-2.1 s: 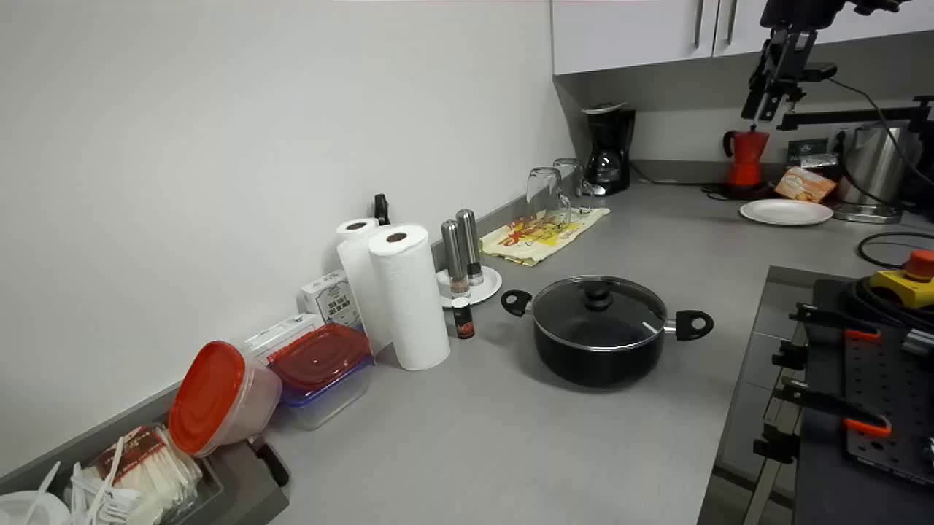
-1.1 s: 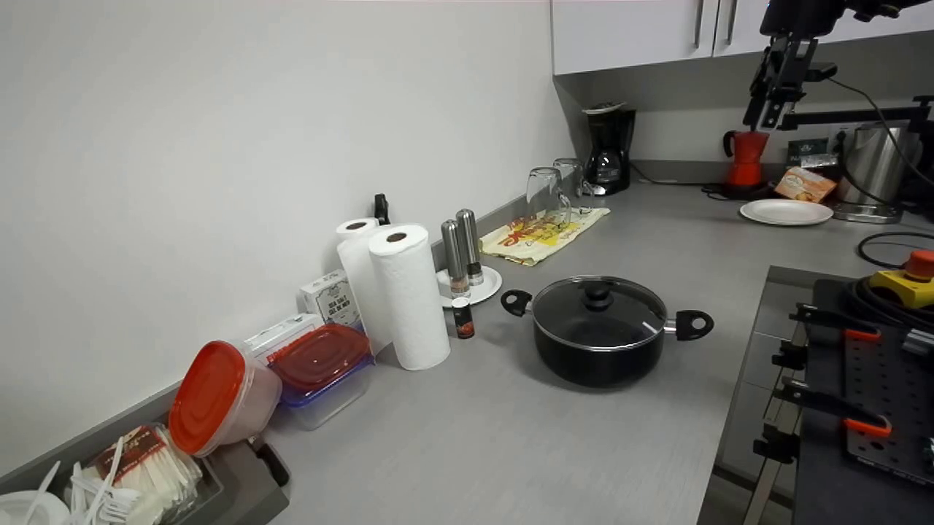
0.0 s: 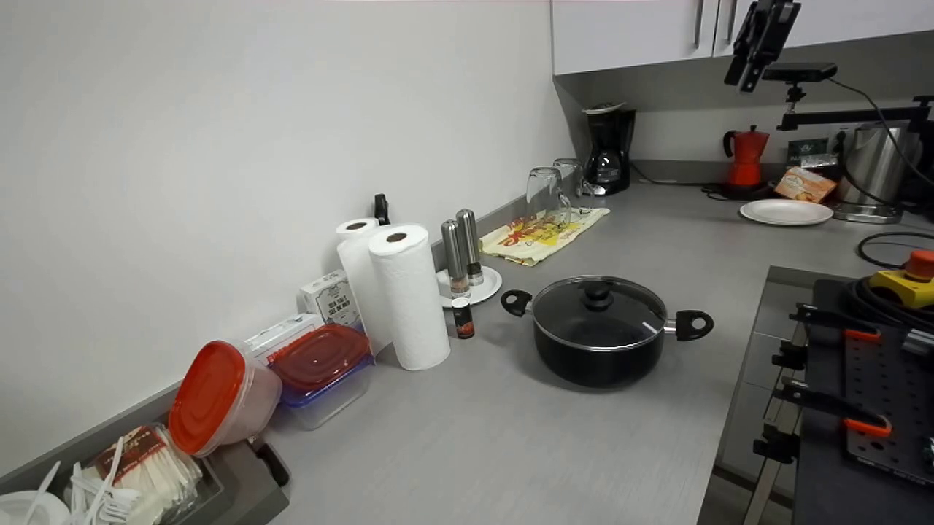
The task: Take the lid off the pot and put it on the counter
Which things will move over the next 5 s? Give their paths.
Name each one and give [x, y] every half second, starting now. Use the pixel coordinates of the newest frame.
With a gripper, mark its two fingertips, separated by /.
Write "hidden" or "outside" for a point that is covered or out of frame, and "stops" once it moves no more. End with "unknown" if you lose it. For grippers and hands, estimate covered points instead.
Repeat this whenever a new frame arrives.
gripper: [730, 82]/[740, 94] [670, 69]/[684, 84] [628, 113]/[634, 124] [631, 157]/[622, 162] [630, 207]/[621, 220] [622, 230]/[612, 245] [622, 236]/[610, 252] [607, 236]/[593, 252] [596, 266]/[584, 283] [610, 265]/[599, 285] [615, 258]/[604, 278]

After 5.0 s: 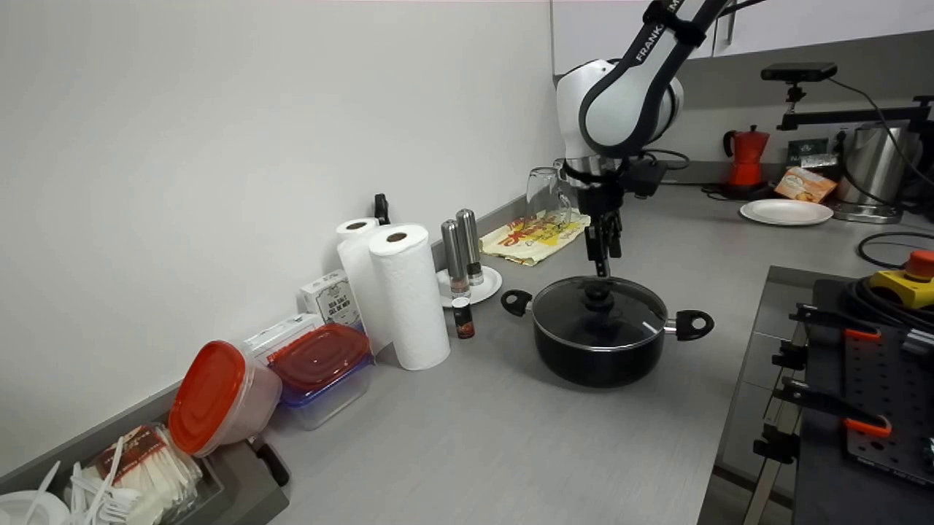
glass pot lid with black knob: [600, 312] [600, 312] [600, 312] [600, 312] [600, 312] [600, 312] [599, 307] [597, 285] [613, 240] [642, 202] [661, 181]
gripper: [615, 258]/[604, 278] [608, 263]/[598, 284] [610, 269]/[600, 290] [602, 269]/[592, 290] [608, 280]/[598, 300] [604, 288]/[599, 299] [604, 288]/[599, 299] [600, 260]/[594, 271] [614, 218]/[609, 227] [662, 174]/[654, 182] [692, 150]/[682, 158]

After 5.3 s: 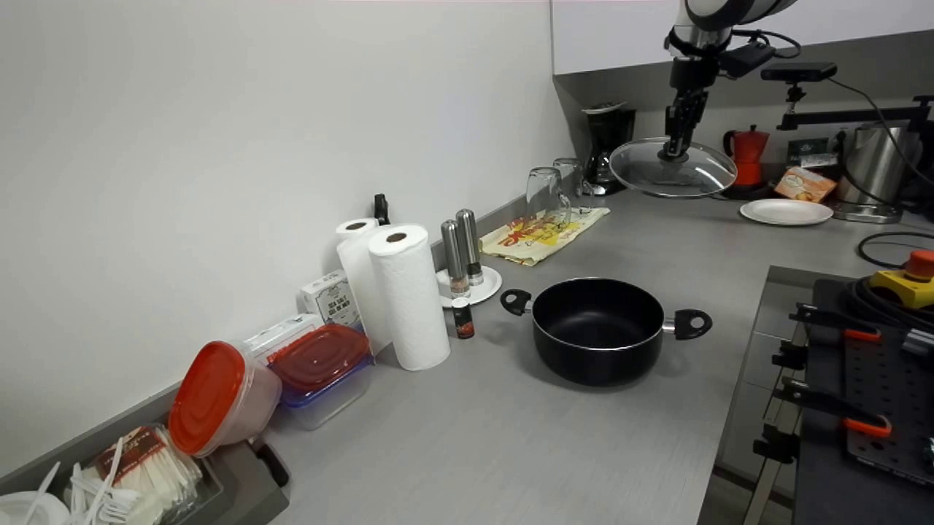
glass pot lid with black knob: [673, 168] [674, 190] [674, 213] [670, 214] [655, 228] [643, 244] [640, 256] [635, 270] [631, 283] stops
gripper: [684, 147]/[675, 154] [679, 179]/[671, 187] [683, 195]/[673, 203] [680, 196]/[670, 202] [663, 212]/[652, 218] [652, 229]/[642, 234] [650, 242]/[640, 248] [644, 252]/[633, 258] [638, 267]/[628, 273] stops

